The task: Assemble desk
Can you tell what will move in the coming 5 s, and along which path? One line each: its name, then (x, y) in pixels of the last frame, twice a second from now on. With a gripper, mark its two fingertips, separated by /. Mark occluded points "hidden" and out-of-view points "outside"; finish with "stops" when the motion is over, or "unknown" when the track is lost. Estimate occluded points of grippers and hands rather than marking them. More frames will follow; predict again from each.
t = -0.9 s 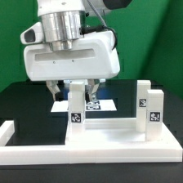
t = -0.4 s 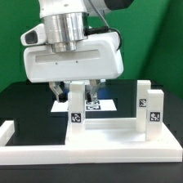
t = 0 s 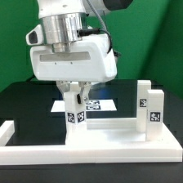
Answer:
gripper: (70, 101)/(80, 102) (78, 100)/(79, 104) (80, 101)/(78, 105) (73, 102)/(87, 107) (64, 100)/(92, 100) (70, 100)/(83, 101) (76, 99)/(79, 103) (77, 98)/(73, 102) (78, 97)/(70, 105) (87, 68)/(78, 71) (83, 69)/(73, 72)

